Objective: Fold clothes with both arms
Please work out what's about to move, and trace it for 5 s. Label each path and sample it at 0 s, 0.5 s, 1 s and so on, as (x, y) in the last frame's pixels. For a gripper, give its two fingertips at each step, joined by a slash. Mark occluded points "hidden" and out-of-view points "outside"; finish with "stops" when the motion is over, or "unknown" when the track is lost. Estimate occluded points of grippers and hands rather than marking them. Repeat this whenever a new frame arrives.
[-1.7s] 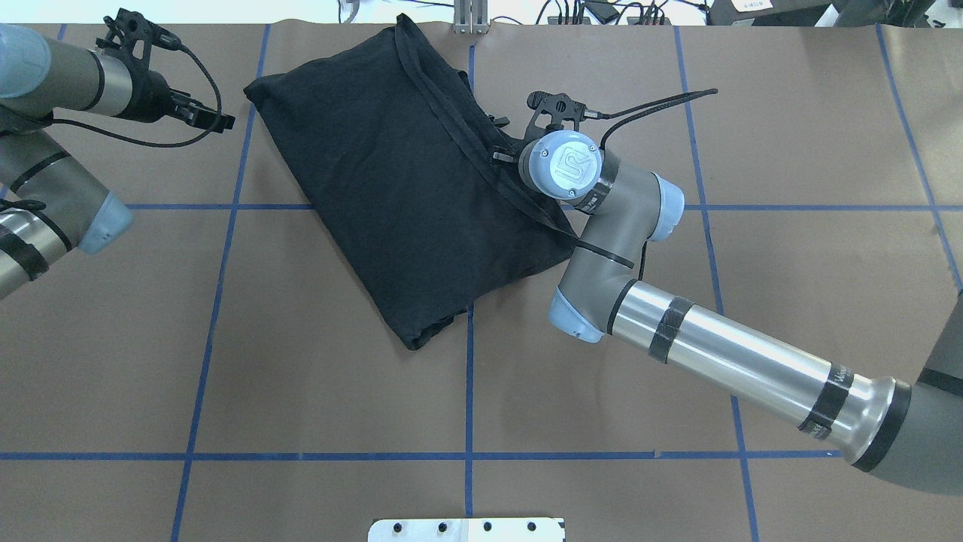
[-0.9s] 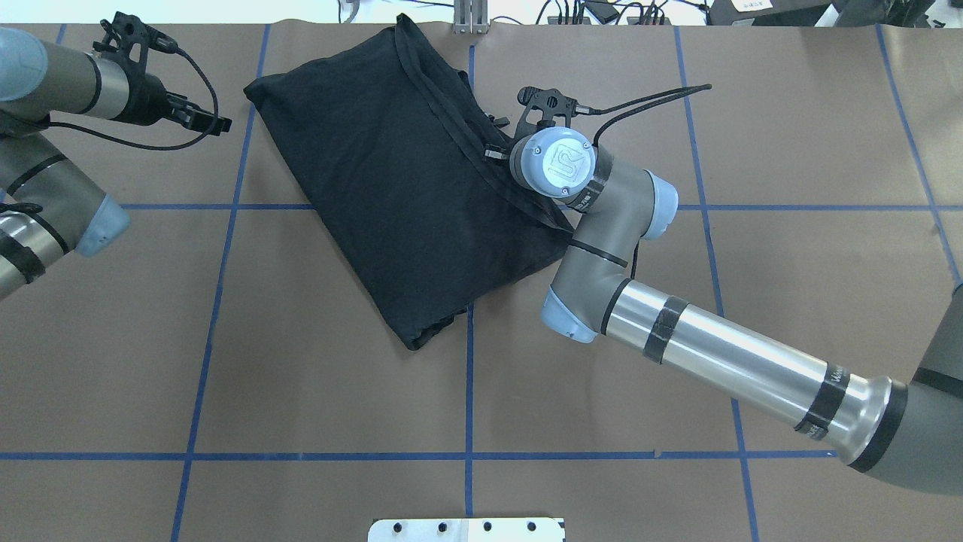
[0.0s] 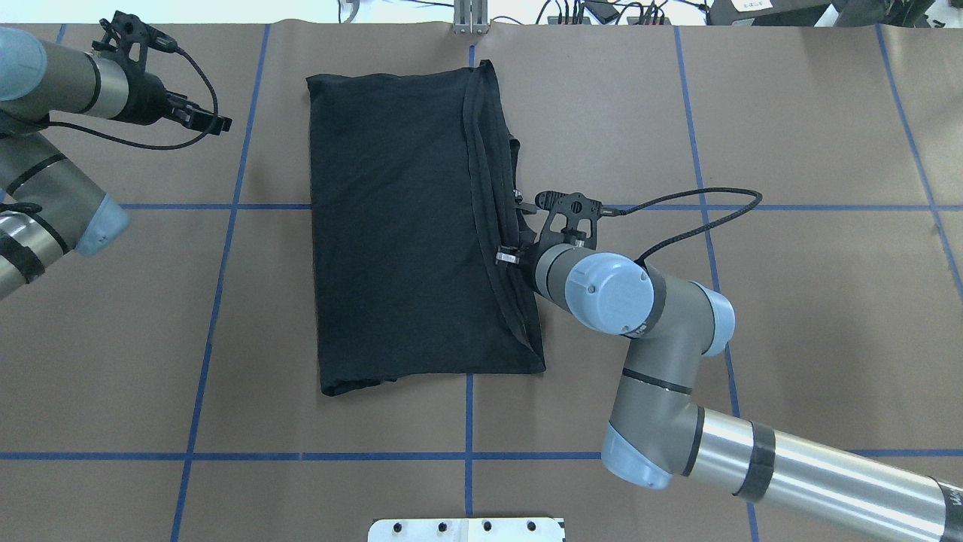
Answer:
robot's right gripper: (517, 252)/(519, 253) (527, 281)/(529, 281) (516, 266)/(539, 269) (482, 289)/(538, 288) (495, 335)/(536, 323) (503, 364)/(536, 352) (522, 362)/(528, 360) (526, 361)/(526, 361) (519, 359)/(520, 358) (497, 366)/(535, 353) (508, 364)/(527, 357)

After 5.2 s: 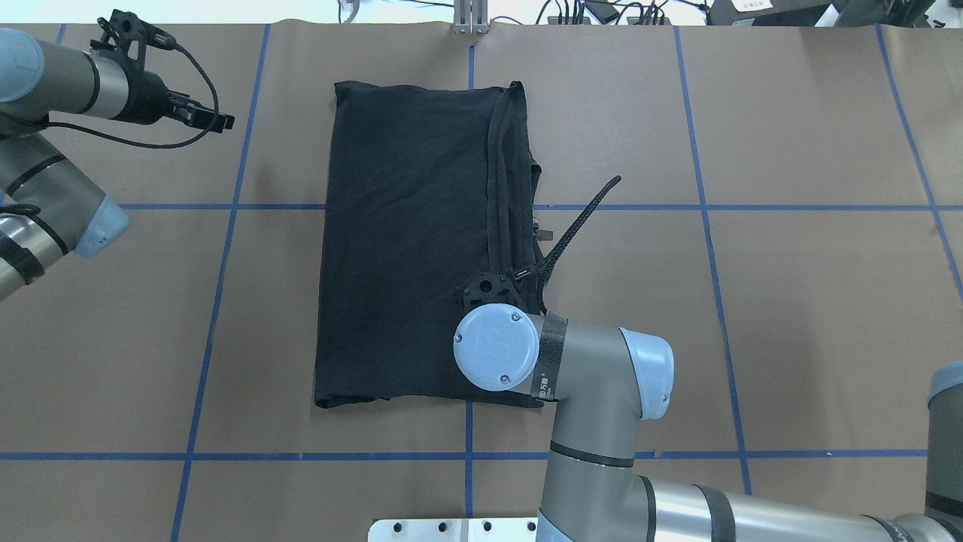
black garment: (427, 244) (427, 244) (430, 245) (436, 250) (443, 256) stops
robot's left gripper: (192, 103)/(233, 123) (191, 103)/(233, 123) (191, 103)/(233, 123) (192, 103)/(233, 123) (198, 99)/(240, 116) (216, 106)/(259, 117) (216, 111)/(259, 122) (216, 112)/(258, 123) (216, 112)/(259, 123) (226, 125)/(268, 134) (254, 230)/(296, 233)
robot's right gripper: (514, 362)/(522, 359) (520, 361)/(520, 360) (545, 363)/(546, 363) (566, 376)/(568, 375) (543, 331)/(591, 320) (512, 257)/(568, 249) (490, 209)/(542, 202) (506, 203)/(556, 192) (550, 189)/(600, 173) (583, 188)/(637, 174) (562, 232)/(623, 232)

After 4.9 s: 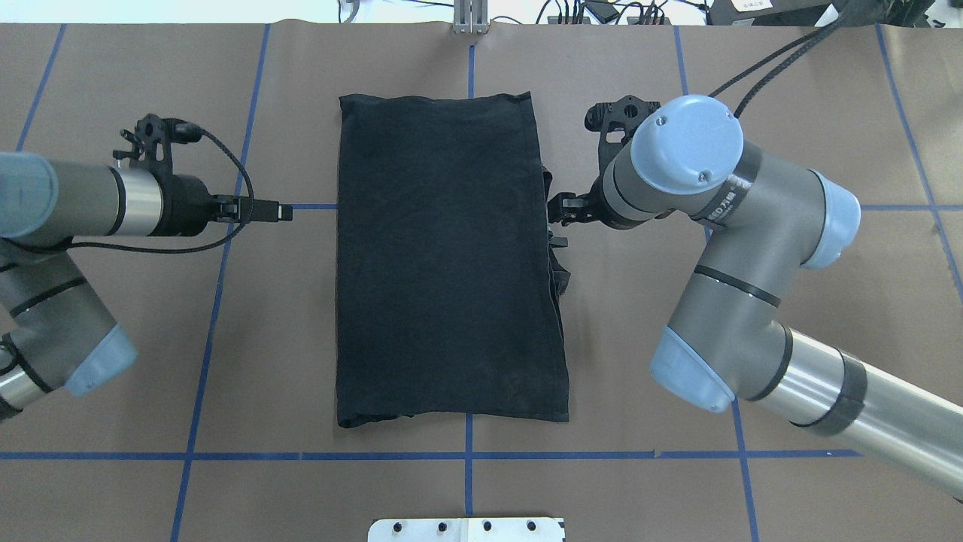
robot's left gripper: (252, 215)/(293, 218) (278, 339)/(320, 335) (318, 387)/(362, 369) (341, 400)/(382, 379) (339, 408)/(380, 387) (339, 411)/(379, 391) (338, 412)/(377, 393) (355, 405)/(369, 399) (363, 402)/(364, 401) stops
robot's right gripper: (565, 224)/(625, 222) (543, 284)/(604, 292) (539, 296)/(598, 307) (538, 297)/(598, 307) (538, 296)/(598, 307) (538, 297)/(598, 307) (538, 297)/(598, 307) (537, 302)/(596, 312) (528, 321)/(586, 332) (524, 318)/(578, 329) (531, 312)/(578, 322)

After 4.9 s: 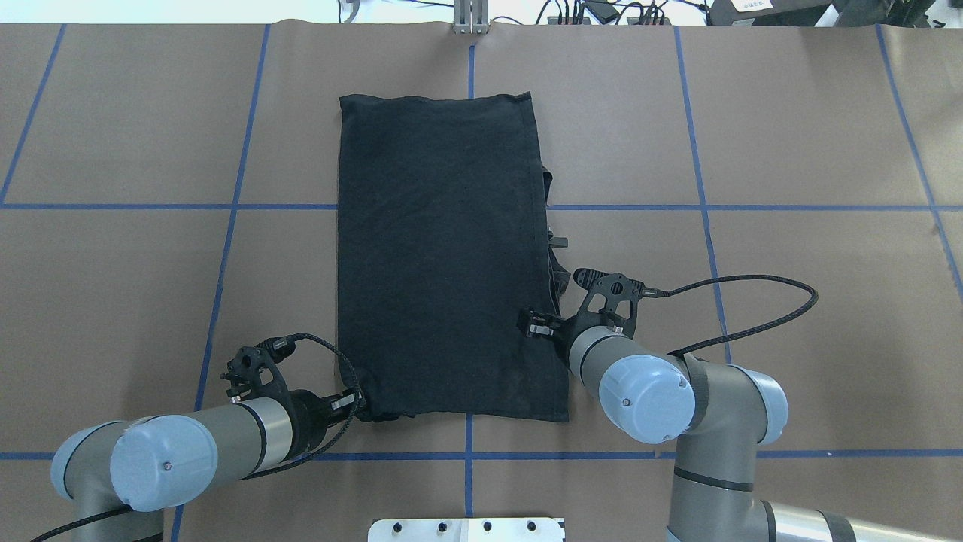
black garment: (447, 259) (447, 259) (447, 259) (447, 259) (451, 263) (470, 279) (488, 296) (500, 295) (498, 257) (498, 234) (508, 219)
robot's left gripper: (366, 401)/(366, 401) (365, 401)/(366, 400) (365, 401)/(366, 400) (364, 401)/(364, 400) (367, 401)/(368, 401) (357, 427)/(358, 427) (369, 429)/(369, 428) (397, 336)/(398, 335) (396, 213)/(397, 212) (413, 152)/(414, 151) (427, 141)/(429, 141)
robot's right gripper: (531, 313)/(578, 323) (527, 306)/(564, 314) (531, 302)/(564, 308) (541, 303)/(546, 304) (547, 306)/(549, 306) (580, 380)/(583, 380) (581, 394)/(583, 394) (586, 342)/(588, 342) (574, 273)/(577, 274) (577, 221)/(580, 222) (583, 192)/(587, 193)

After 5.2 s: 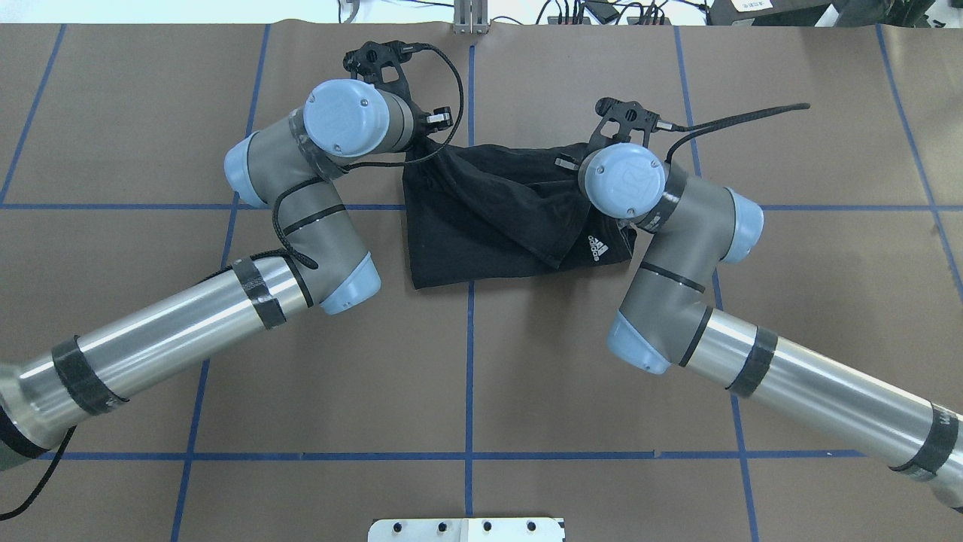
robot's left gripper: (417, 130)/(432, 126) (335, 115)/(386, 114) (300, 125)/(351, 127) (294, 129)/(346, 131) (287, 134)/(338, 136) (284, 136)/(335, 138) (284, 135)/(335, 138) (284, 135)/(335, 138) (285, 135)/(336, 138) (278, 137)/(330, 140) (273, 139)/(325, 142)
robot's right gripper: (581, 172)/(596, 177) (553, 148)/(605, 161) (504, 202)/(559, 203) (494, 237)/(542, 223) (507, 231)/(539, 217) (519, 208)/(546, 195) (539, 178)/(539, 178) (540, 132)/(540, 132) (505, 174)/(506, 174) (486, 244)/(491, 244) (496, 242)/(496, 242)

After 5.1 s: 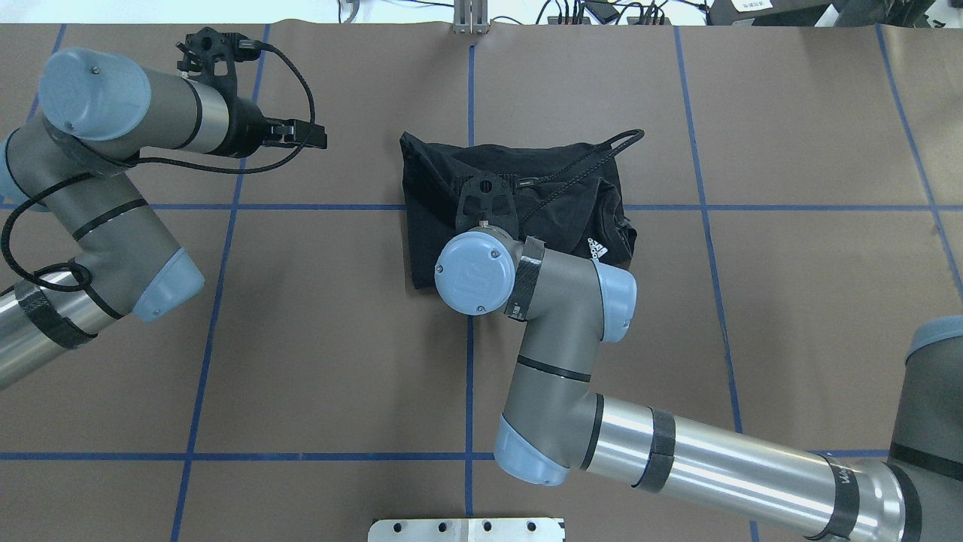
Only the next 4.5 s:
robot's left gripper: (273, 139)/(324, 142) (273, 140)/(325, 142) (273, 140)/(325, 142) (273, 139)/(325, 142) (274, 138)/(326, 141) (251, 135)/(306, 145) (141, 110)/(202, 136) outside/(27, 146) outside outside
robot's right gripper: (497, 240)/(497, 240) (499, 232)/(499, 232) (529, 186)/(529, 186) (547, 130)/(547, 130) (571, 90)/(571, 90) (605, 77)/(621, 77) (735, 117)/(787, 111) (932, 191)/outside outside outside

